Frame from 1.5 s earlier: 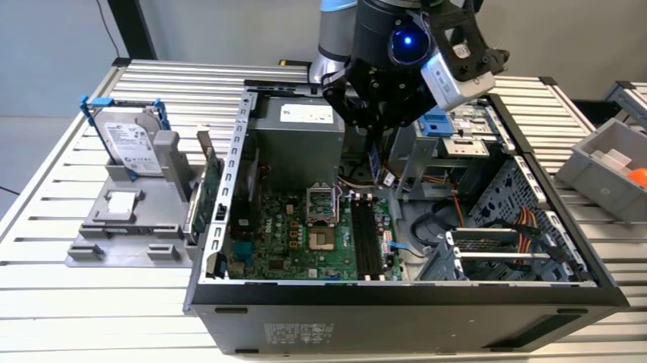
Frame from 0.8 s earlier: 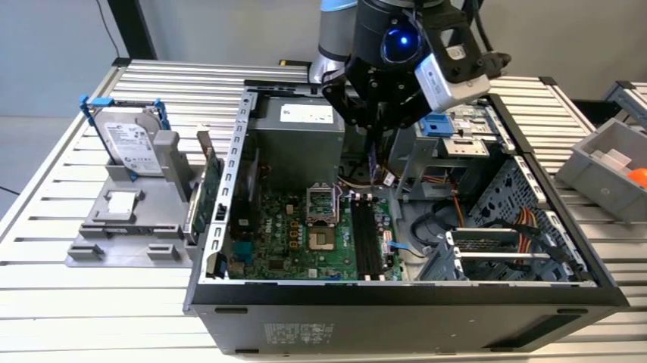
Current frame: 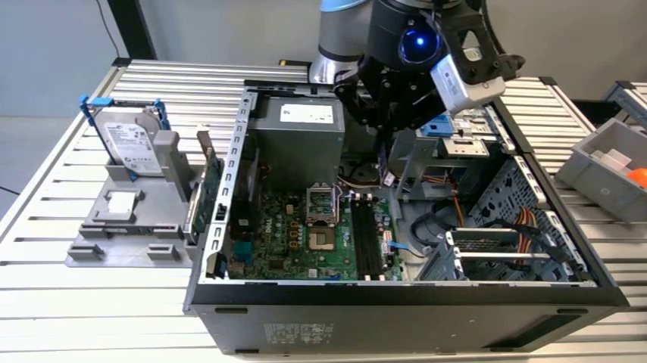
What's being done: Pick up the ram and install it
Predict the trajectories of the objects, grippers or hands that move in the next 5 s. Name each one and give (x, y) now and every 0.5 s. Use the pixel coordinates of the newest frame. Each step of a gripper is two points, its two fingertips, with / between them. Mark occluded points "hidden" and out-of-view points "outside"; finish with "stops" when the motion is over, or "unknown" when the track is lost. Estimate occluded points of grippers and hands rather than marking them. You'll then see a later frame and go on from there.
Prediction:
RAM stick: (383, 145) (391, 146) (392, 147) (393, 150) (392, 156) (391, 161) (390, 164) (390, 164) (390, 164) (389, 168) (388, 173)
gripper: (378, 149)/(378, 149) (385, 150)/(385, 150) (387, 150)/(387, 150) (387, 152)/(387, 152) (387, 157)/(387, 157) (386, 162)/(386, 162) (386, 164)/(386, 164) (385, 165)/(385, 165) (385, 165)/(385, 165) (385, 167)/(385, 167) (384, 171)/(384, 171)

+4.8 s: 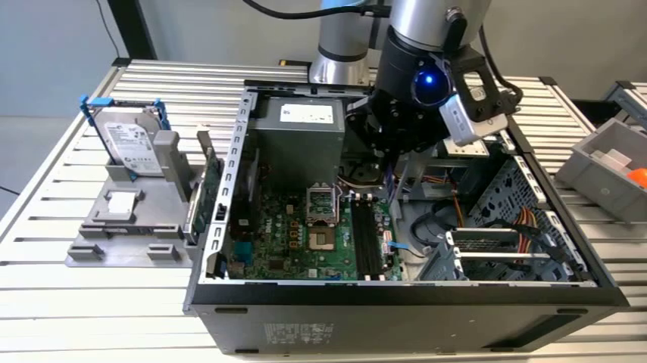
RAM stick: (388, 170) (387, 177) (386, 183) (385, 185) (385, 187) (384, 192) (384, 196) (384, 201) (383, 206) (383, 209) (383, 213)
gripper: (385, 169)/(385, 169) (384, 174)/(384, 174) (382, 178)/(382, 178) (382, 179)/(382, 179) (382, 183)/(382, 183) (381, 186)/(381, 186) (382, 190)/(382, 190) (382, 194)/(382, 194) (382, 198)/(382, 198) (381, 202)/(381, 202) (382, 204)/(382, 204)

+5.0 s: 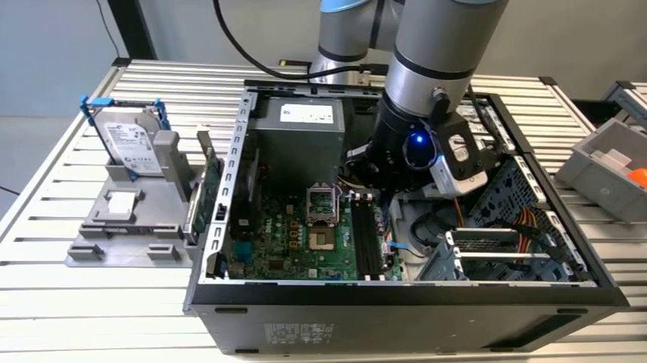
RAM stick: (383, 213) (383, 213) (386, 216) (387, 220) (386, 224) (385, 228) (384, 231) (383, 234) (382, 237) stops
gripper: (382, 204)/(382, 204) (382, 204)/(382, 204) (385, 206)/(385, 206) (386, 210)/(386, 210) (384, 213)/(384, 213) (384, 217)/(384, 217) (383, 220)/(383, 220) (383, 224)/(383, 224) (382, 227)/(382, 227) stops

